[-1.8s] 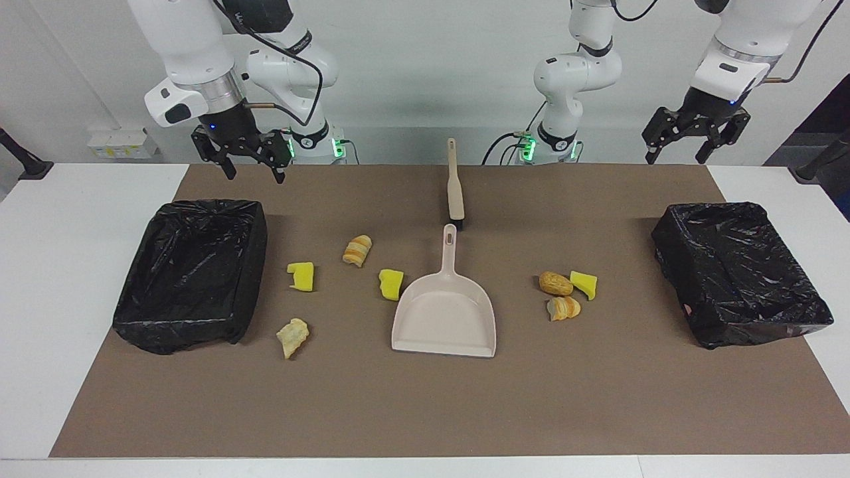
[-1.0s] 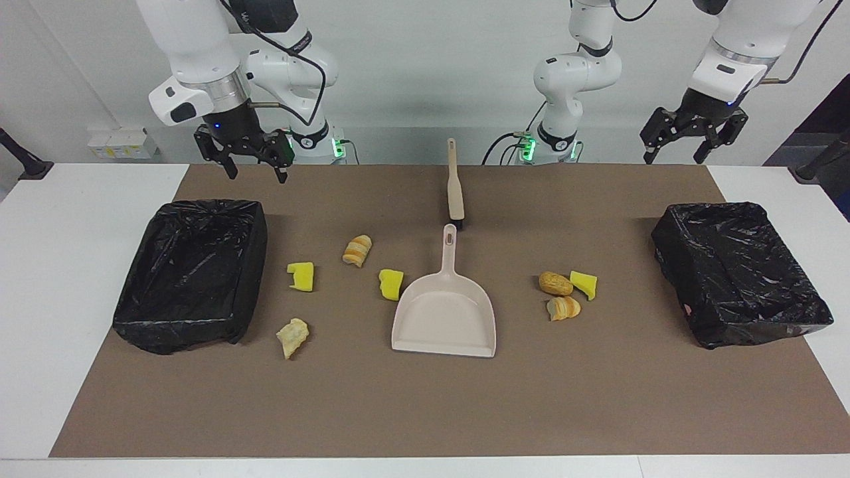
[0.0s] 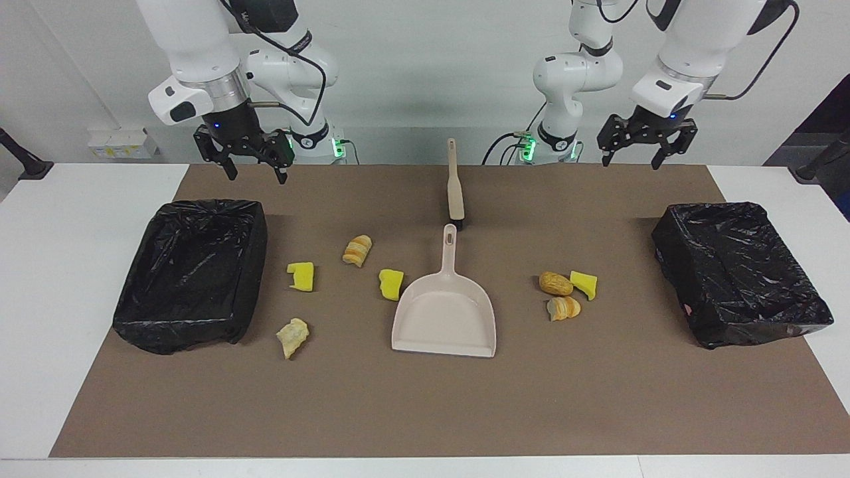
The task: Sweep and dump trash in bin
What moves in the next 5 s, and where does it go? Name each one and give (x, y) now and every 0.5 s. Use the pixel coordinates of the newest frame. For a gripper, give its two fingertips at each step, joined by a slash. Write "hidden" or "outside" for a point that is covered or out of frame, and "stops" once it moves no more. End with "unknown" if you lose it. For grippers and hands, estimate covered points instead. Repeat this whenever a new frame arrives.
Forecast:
beige dustpan: (445, 307) (445, 307) (445, 307) (445, 307) (445, 307) (445, 307) (445, 307) (446, 307) (456, 311) (466, 311) (459, 303)
beige hand brush: (454, 187) (454, 187) (454, 187) (454, 187) hidden hidden hidden hidden (535, 191) (563, 201) (608, 225)
robot's left gripper: (571, 155)/(615, 158) (484, 160)/(522, 160) (492, 162)/(529, 162) (450, 160)/(483, 160) (440, 162)/(471, 162) (437, 168)/(468, 169) (443, 171)/(463, 172) (456, 168)/(464, 168) (491, 156)/(500, 156) (561, 181)/(570, 180) (607, 212)/(615, 210)
robot's right gripper: (236, 177)/(282, 180) (236, 183)/(282, 187) (296, 212)/(341, 217) (385, 257)/(426, 266) (418, 274)/(454, 282) (434, 266)/(468, 272) (436, 264)/(464, 270) (446, 264)/(459, 267) (442, 266)/(454, 264) (424, 280)/(433, 272) (412, 286)/(415, 275)

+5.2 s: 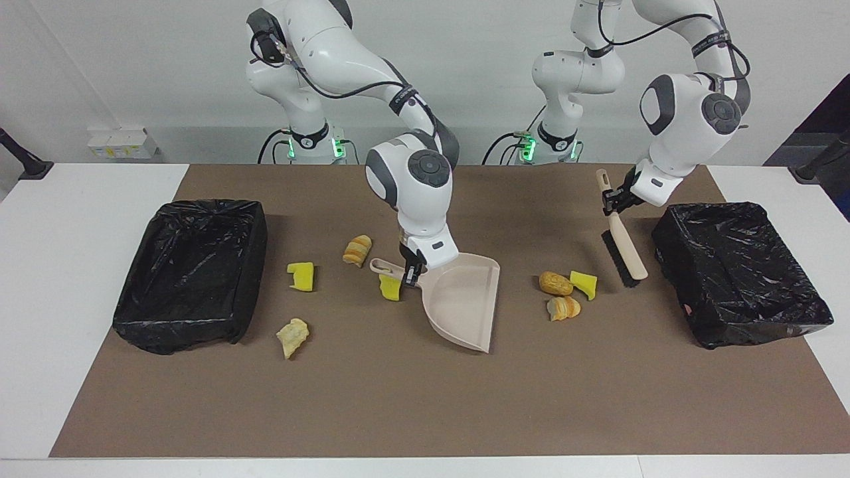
beige dustpan: (456, 299) (452, 289) (453, 288) (451, 289) (450, 289) (448, 295) (445, 295) (445, 293) (445, 293) (445, 293) (430, 300)
beige hand brush: (622, 235) (582, 254) (555, 258) (502, 257) (491, 256) (575, 280) (583, 293) (509, 277) (483, 266) (471, 257) (525, 243)
brown oval bread roll: (555, 283) (546, 284) (524, 285) (469, 266) (457, 263) (457, 269) (456, 268) (450, 267) (447, 266) (444, 266) (436, 270)
yellow sponge piece: (583, 283) (568, 283) (544, 289) (476, 293) (465, 293) (464, 300) (461, 300) (458, 297) (439, 298) (432, 299) (419, 305)
striped croissant piece: (563, 308) (560, 311) (549, 321) (549, 325) (550, 325) (550, 325) (550, 325) (493, 302) (464, 290) (452, 284) (442, 292)
robot's left gripper: (604, 214)/(613, 213) (571, 232)/(580, 231) (527, 239)/(536, 239) (488, 232)/(497, 233) (491, 228)/(500, 229) (560, 251)/(570, 251) (561, 269)/(571, 269) (509, 252)/(518, 254) (469, 232)/(478, 234) (477, 221)/(486, 223) (555, 208)/(565, 208)
robot's right gripper: (410, 286)/(413, 275) (411, 282)/(412, 271) (411, 281)/(412, 271) (408, 284)/(409, 273) (408, 287)/(408, 277) (405, 291)/(406, 281) (402, 291)/(403, 280) (401, 292)/(400, 281) (400, 292)/(400, 281) (392, 295)/(392, 285) (371, 299)/(372, 288)

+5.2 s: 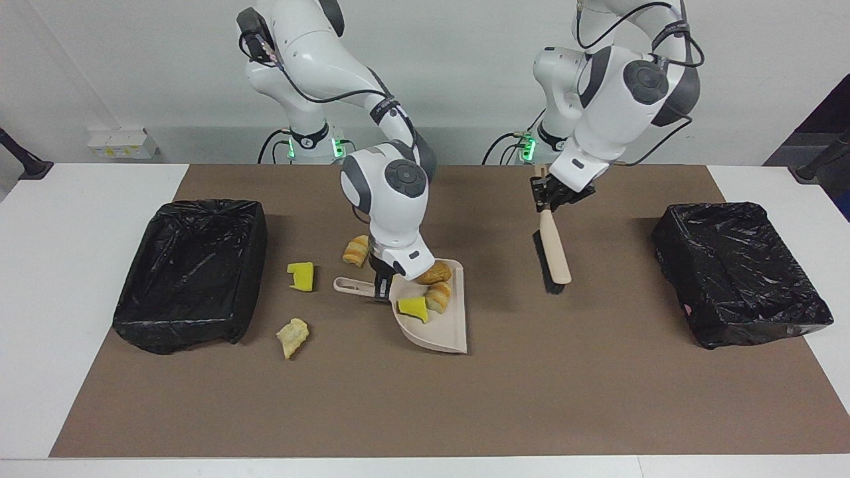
beige dustpan: (424, 303) (353, 290) (284, 265) (194, 234) (184, 238) (172, 239) (163, 234) (160, 230) (158, 225) (169, 229) (224, 261)
beige hand brush: (551, 238) (589, 236) (537, 227) (472, 215) stops
brown oval bread roll: (433, 272) (373, 257) (307, 234) (221, 206) (215, 213) (229, 221) (228, 225) (219, 231) (220, 232) (219, 232) hidden
yellow sponge piece: (413, 308) (339, 294) (269, 269) (180, 237) (176, 240) (183, 243) (186, 242) (193, 239) (206, 242) hidden hidden
striped croissant piece: (438, 296) (373, 285) (304, 261) (216, 231) (211, 237) (216, 246) (222, 262) (224, 266) (224, 266) (224, 266) hidden
robot's left gripper: (572, 209)/(582, 208) (555, 205)/(565, 205) (470, 194)/(479, 193) (462, 193)/(471, 192) (465, 192)/(473, 192) (463, 194)/(476, 194) (462, 199)/(493, 196) (511, 223)/(543, 219) (561, 233)/(593, 231) (617, 218)/(652, 219) (668, 200)/(710, 201)
robot's right gripper: (350, 294)/(353, 282) (264, 277)/(270, 265) (174, 245)/(182, 234) (128, 216)/(137, 206) (125, 217)/(132, 206) (126, 215)/(131, 203) (116, 201)/(120, 190) (135, 197)/(138, 185) (114, 191)/(116, 178) (125, 197)/(130, 185) (190, 228)/(203, 221)

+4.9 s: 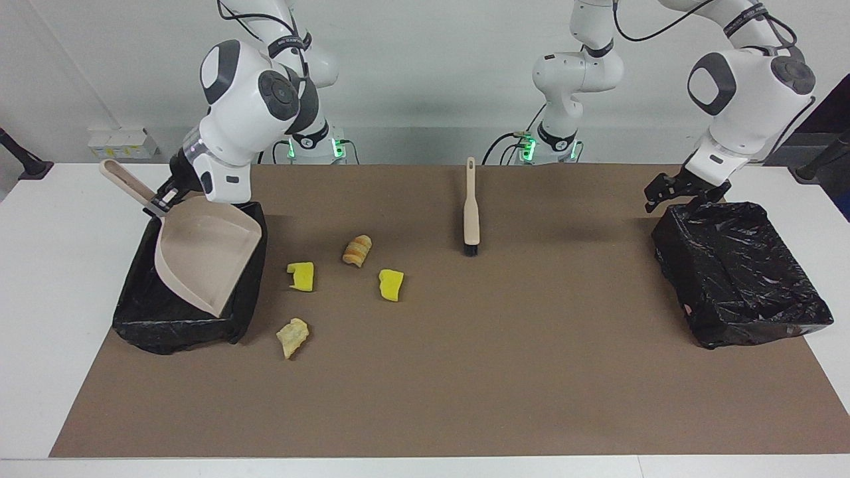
beige dustpan: (201, 248) (291, 297) (374, 336) (435, 346) (480, 337) (485, 319) stops
robot's left gripper: (660, 206)/(699, 207) (676, 190)/(722, 192) (661, 172)/(710, 174) (659, 170)/(708, 173) (658, 170)/(707, 172) (658, 172)/(706, 175) (657, 172)/(706, 176) (659, 184)/(708, 187) (617, 226)/(665, 228) (532, 258)/(575, 258) (474, 268)/(513, 267)
robot's right gripper: (166, 220)/(177, 211) (280, 253)/(295, 250) (378, 287)/(393, 288) (452, 297)/(466, 298) (480, 276)/(493, 276) (470, 273)/(484, 272) (472, 261)/(495, 259) (456, 201)/(489, 200) (452, 184)/(484, 184) (458, 182)/(486, 182) (464, 184)/(480, 185)

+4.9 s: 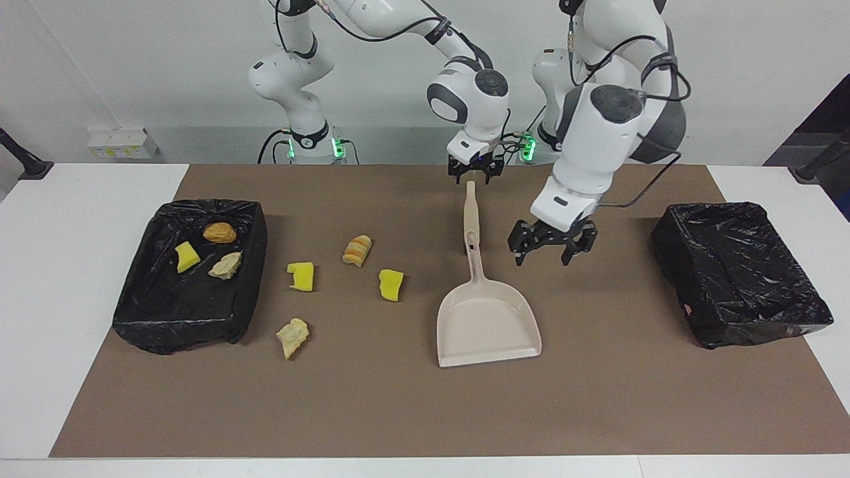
beige dustpan: (486, 316) (486, 316) (486, 316) (486, 316) (487, 316) (490, 319) (495, 318) (516, 284) (505, 272) (480, 262) (477, 263)
beige hand brush: (471, 210) (471, 210) (454, 197) (445, 193) (394, 188) (348, 196) (334, 203) (301, 224) (298, 236) (332, 252) (354, 249)
yellow sponge piece: (301, 275) (301, 275) (301, 275) (301, 275) (301, 275) (301, 275) (301, 275) (301, 275) (306, 275) (343, 280) (371, 283)
striped croissant piece: (357, 250) (357, 250) (357, 250) (357, 250) (357, 250) (357, 250) (357, 250) (357, 250) (357, 250) (359, 249) (374, 245)
robot's left gripper: (477, 270)/(516, 268) (463, 259)/(499, 258) (461, 254)/(496, 253) (460, 255)/(495, 254) (459, 258)/(492, 256) (473, 263)/(485, 262) (497, 258)/(509, 260) (548, 228)/(560, 234) (544, 224)/(552, 232) (530, 225)/(537, 234) (525, 229)/(531, 238)
robot's right gripper: (463, 184)/(481, 184) (467, 185)/(476, 185) (458, 171)/(466, 173) (432, 163)/(440, 166) (400, 156)/(408, 160) (362, 168)/(370, 173) (331, 182)/(340, 187) (309, 193)/(317, 197) (301, 213)/(310, 216) (337, 218)/(346, 220) (355, 214)/(365, 215)

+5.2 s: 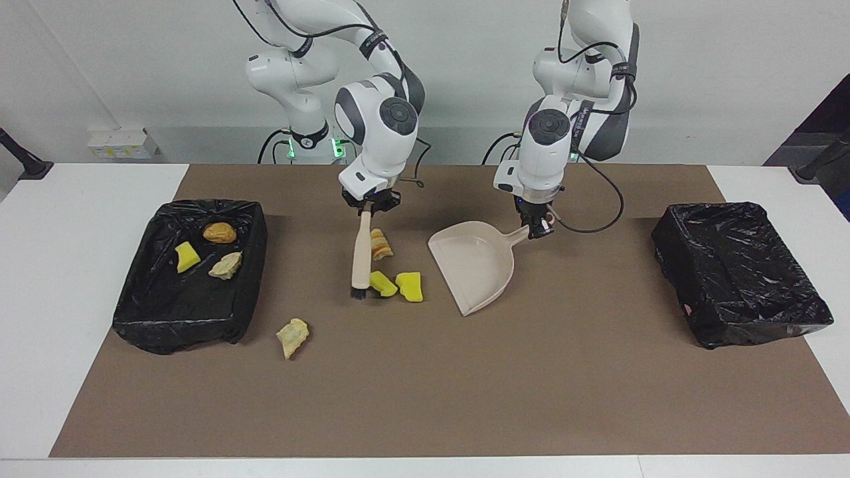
beige hand brush: (361, 248) (299, 293) (276, 330) (322, 321) (363, 308) (360, 298) (351, 282) (369, 285) (412, 274) (444, 248) (420, 223)
yellow sponge piece: (380, 284) (372, 288) (372, 288) (372, 288) (374, 288) (378, 286) (379, 286) (390, 280) (417, 262) (431, 243) (428, 244)
yellow sponge piece: (409, 285) (409, 285) (409, 285) (409, 285) (409, 285) (409, 285) (409, 285) (417, 283) (444, 268) (473, 248) (473, 247)
pale bread chunk: (292, 337) (292, 337) (284, 335) (318, 324) (361, 311) (373, 309) (373, 309) (388, 305) (432, 293) (479, 275) (481, 271)
robot's right gripper: (344, 219)/(354, 221) (287, 262)/(298, 263) (276, 288)/(287, 289) (319, 281)/(329, 280) (354, 267)/(364, 266) (346, 241)/(357, 241) (323, 250)/(334, 250) (364, 251)/(373, 250) (424, 230)/(432, 227) (433, 210)/(442, 208) (397, 187)/(407, 186)

